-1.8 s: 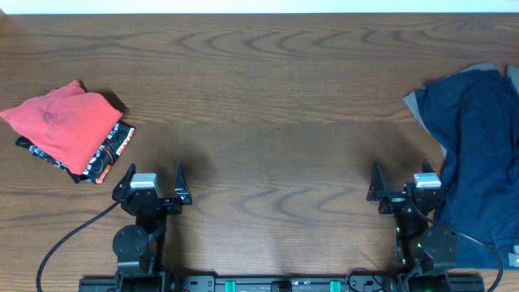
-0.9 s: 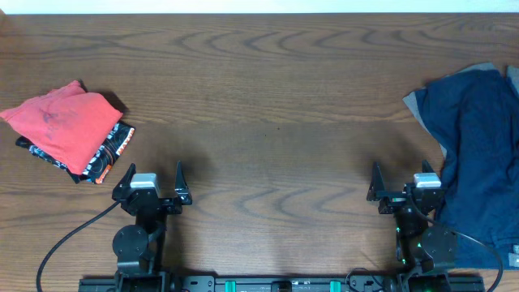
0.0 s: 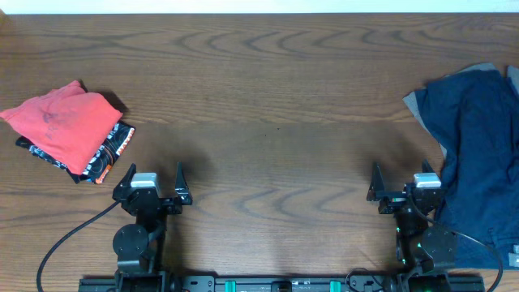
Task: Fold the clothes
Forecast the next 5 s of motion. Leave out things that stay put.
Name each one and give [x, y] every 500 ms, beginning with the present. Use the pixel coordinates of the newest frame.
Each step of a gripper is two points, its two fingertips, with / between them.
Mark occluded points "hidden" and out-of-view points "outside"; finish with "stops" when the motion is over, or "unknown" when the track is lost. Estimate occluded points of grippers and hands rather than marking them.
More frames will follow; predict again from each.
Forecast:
navy blue shorts: [475, 158] [475, 158] [475, 158] [475, 158] [475, 158] [475, 158] [475, 158] [475, 158] [475, 157] [469, 151] [452, 138]
robot's left gripper: [137, 165]/[180, 164] [137, 165]/[180, 164] [137, 165]/[180, 164] [147, 176]/[186, 173] [146, 170]/[186, 164] [152, 165]/[192, 160] stops
robot's right gripper: [377, 163]/[422, 161] [377, 163]/[422, 161] [373, 164]/[417, 161] [370, 167]/[412, 165] [373, 147]/[417, 146] [385, 111]/[426, 109] [419, 127]/[451, 129] [429, 132]/[448, 135] [434, 128]/[452, 130] [441, 132]/[441, 132] [457, 72]/[457, 72]

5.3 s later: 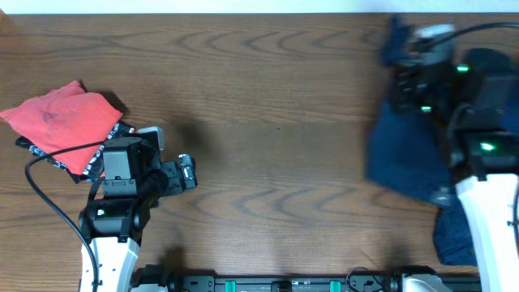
navy blue shorts: [442, 130] [389, 135] [379, 142] [379, 142] [380, 142] [374, 141] [336, 135] [270, 124] [256, 120] [255, 120] [259, 124]
robot's left gripper: [155, 167]/[193, 161] [155, 166]/[193, 161] [181, 171]/[214, 159] [247, 188]/[278, 173] [321, 204]/[347, 192] [322, 202]/[322, 202] [207, 133]/[207, 133] [195, 176]/[214, 147] [236, 209]/[266, 189] [258, 222]/[288, 204] [271, 213]/[275, 211]
robot's right gripper: [382, 66]/[382, 66] [290, 73]/[326, 61] [396, 94]/[442, 104] [435, 116]/[481, 134] [435, 116]/[480, 134] [434, 116]/[480, 134] [432, 116]/[477, 134] [402, 126]/[442, 140] [375, 129]/[406, 143] [359, 108]/[375, 114] [382, 133]/[384, 133]

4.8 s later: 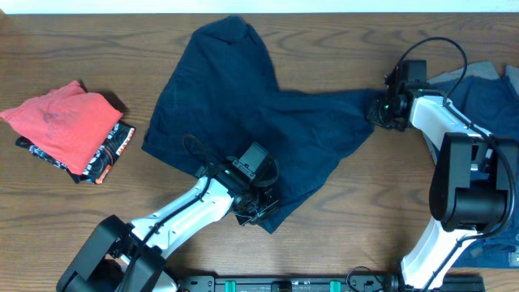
navy blue shorts: [255, 120] [265, 130] [265, 130] [265, 122] [243, 116] [230, 114] [230, 114] [230, 114] [228, 116] [229, 116] [234, 114]
robot's left gripper: [271, 215]/[277, 211] [262, 210]/[265, 207] [215, 191]/[237, 169] [224, 163]/[225, 162] [159, 118]/[167, 108] [171, 201]/[202, 177] [169, 210]/[195, 183] [167, 188]/[176, 176] [168, 199]/[175, 190] [170, 197]/[174, 192] [178, 199]/[179, 198]
robot's right gripper: [371, 118]/[374, 119] [405, 166]/[408, 167] [408, 170]/[414, 173] [407, 170]/[415, 173] [397, 160]/[404, 163] [358, 161]/[370, 164] [333, 157]/[347, 157] [337, 166]/[349, 172] [331, 179]/[341, 187] [327, 180]/[334, 186] [347, 174]/[347, 174]

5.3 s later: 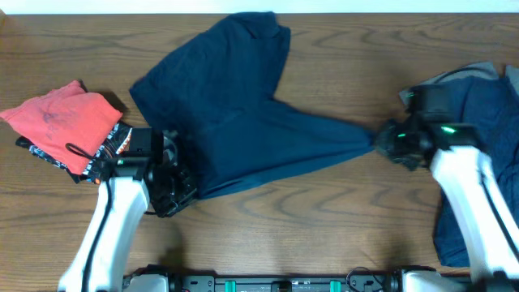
navy blue shorts: [236, 114] [262, 124] [288, 134] [282, 137] [268, 137] [268, 137] [261, 137] [254, 136] [248, 136] stops
robot's left gripper: [197, 197]/[197, 196] [207, 201]/[208, 201] [188, 160]/[188, 160] [166, 165]/[180, 151] [176, 152]/[194, 137] [193, 155]/[212, 144] [190, 159]/[209, 148] stops
robot's right gripper: [384, 143]/[384, 143] [437, 127]/[437, 127] [393, 64]/[393, 64] [328, 64]/[336, 63] [368, 101]/[385, 105] [356, 146]/[372, 152] [324, 142]/[341, 145] [315, 127]/[315, 127] [298, 101]/[298, 101] [283, 132]/[303, 124] [369, 99]/[387, 100]

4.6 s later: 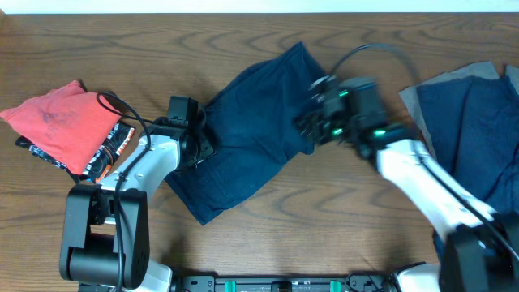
navy blue shorts: [247, 135] [249, 135] [248, 135] [248, 135] [248, 135] [254, 137] [264, 141] stops
robot's right gripper: [301, 115]/[322, 108] [366, 119]/[380, 121] [320, 117]/[334, 116] [319, 89]/[331, 89] [310, 94]/[319, 94] [333, 101]/[333, 101] [386, 135]/[386, 135] [362, 115]/[367, 117] [349, 118]/[355, 121] [345, 115]/[354, 121] [360, 118]/[364, 121]

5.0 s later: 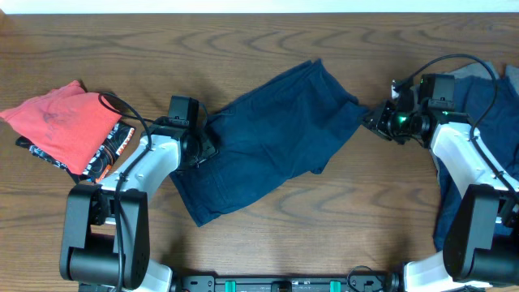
navy blue shorts: [264, 141] [261, 143] [259, 145] [259, 147] [272, 150] [285, 152] [295, 155] [291, 157] [279, 154] [263, 149] [264, 145]
robot's left gripper: [191, 161]/[210, 150] [190, 163]/[209, 152] [179, 175]/[204, 161] [160, 187]/[191, 161] [170, 207]/[193, 177] [171, 183]/[197, 158] [188, 174]/[215, 154] [215, 176]/[215, 176] [191, 149]/[192, 148] [193, 124]/[194, 124] [199, 119]/[199, 119]
robot's right gripper: [360, 118]/[364, 121] [395, 127]/[395, 127] [396, 130]/[399, 132] [329, 110]/[331, 110] [311, 126]/[313, 125] [352, 151]/[352, 151] [370, 143]/[381, 145] [363, 135]/[378, 136] [322, 147]/[324, 146] [248, 181]/[250, 180] [274, 151]/[278, 149]

